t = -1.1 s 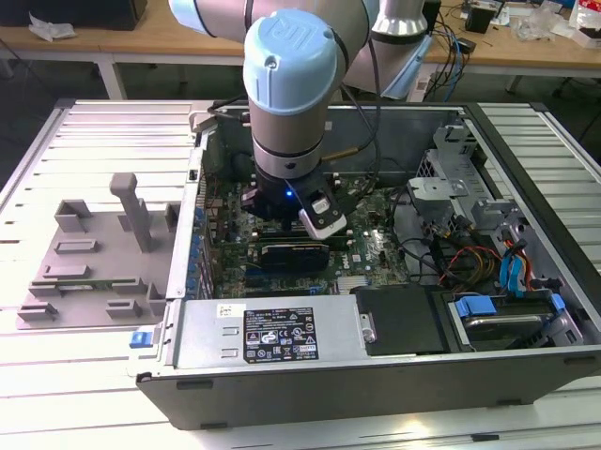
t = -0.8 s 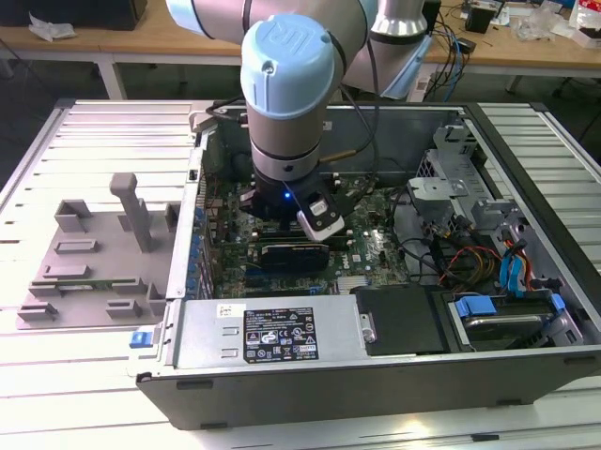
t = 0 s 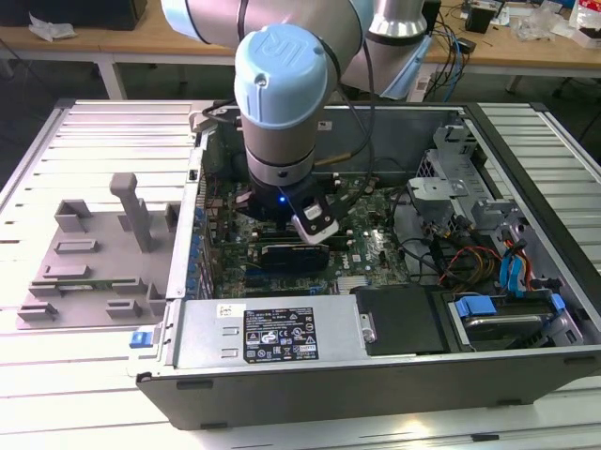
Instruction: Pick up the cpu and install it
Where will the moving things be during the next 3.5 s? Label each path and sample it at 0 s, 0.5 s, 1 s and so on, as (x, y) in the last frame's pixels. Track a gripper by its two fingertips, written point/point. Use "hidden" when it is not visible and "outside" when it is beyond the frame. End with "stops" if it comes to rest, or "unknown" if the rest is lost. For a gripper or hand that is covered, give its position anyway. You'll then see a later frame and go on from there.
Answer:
gripper: (283, 227)/(282, 227) (282, 228)/(281, 228) (282, 226)/(281, 226) (282, 218)/(282, 218) (282, 208)/(282, 208) (282, 204)/(282, 204) (300, 212)/(299, 212) (305, 207)/(305, 207)

